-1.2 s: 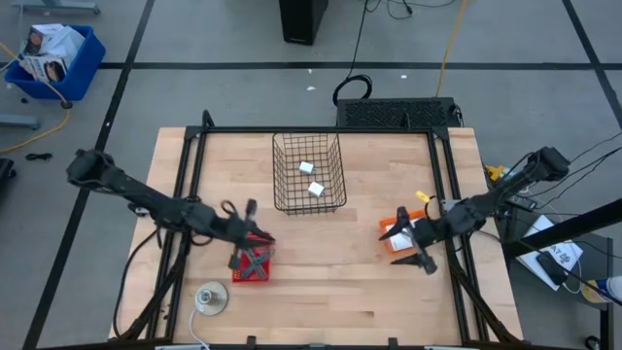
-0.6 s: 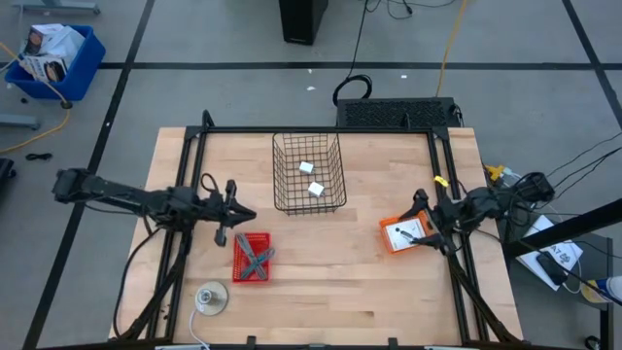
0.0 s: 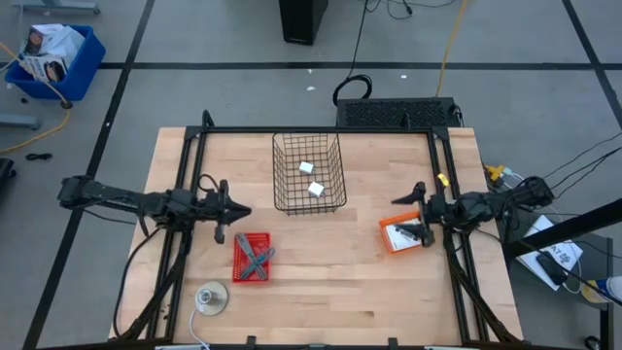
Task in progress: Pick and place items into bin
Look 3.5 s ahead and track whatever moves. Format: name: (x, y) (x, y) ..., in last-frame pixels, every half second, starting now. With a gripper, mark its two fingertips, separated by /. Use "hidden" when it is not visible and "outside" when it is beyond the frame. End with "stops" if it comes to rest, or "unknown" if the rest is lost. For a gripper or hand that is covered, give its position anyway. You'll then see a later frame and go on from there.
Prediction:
robot's right gripper: (395, 226)/(392, 205) (388, 213)/(391, 193) stops

